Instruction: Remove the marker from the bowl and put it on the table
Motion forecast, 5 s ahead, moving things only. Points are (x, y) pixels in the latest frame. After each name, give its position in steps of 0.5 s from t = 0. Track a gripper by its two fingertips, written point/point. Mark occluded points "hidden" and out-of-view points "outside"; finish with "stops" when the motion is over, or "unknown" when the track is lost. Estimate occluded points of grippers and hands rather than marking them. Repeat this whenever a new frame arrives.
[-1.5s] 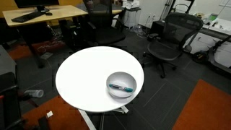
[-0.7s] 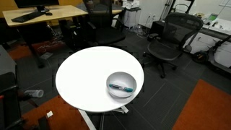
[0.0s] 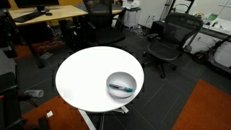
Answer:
gripper: (15, 56)/(18, 44) (45, 62)/(50, 47) (70, 64)/(75, 50) (88, 70)/(93, 56) (105, 75)/(109, 61) (112, 79)/(115, 66) (117, 83)/(119, 70) (121, 86)/(122, 74) (121, 92)/(122, 79) (121, 94)/(123, 83) (123, 91)/(124, 87)

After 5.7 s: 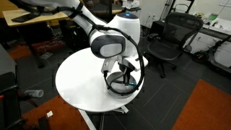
teal marker: (124, 83) (115, 71) (106, 60) (97, 57) (89, 61) (88, 71) (91, 77) (93, 79) stops
gripper: (127, 85)/(127, 83) (126, 73)/(125, 71) (113, 60)/(113, 58) (99, 54)/(98, 53) (93, 61)/(92, 60) (92, 72)/(91, 70) (95, 77)/(94, 75) (97, 79)/(95, 73) (99, 75)/(95, 66) (95, 65)/(91, 56) (88, 57)/(84, 49)

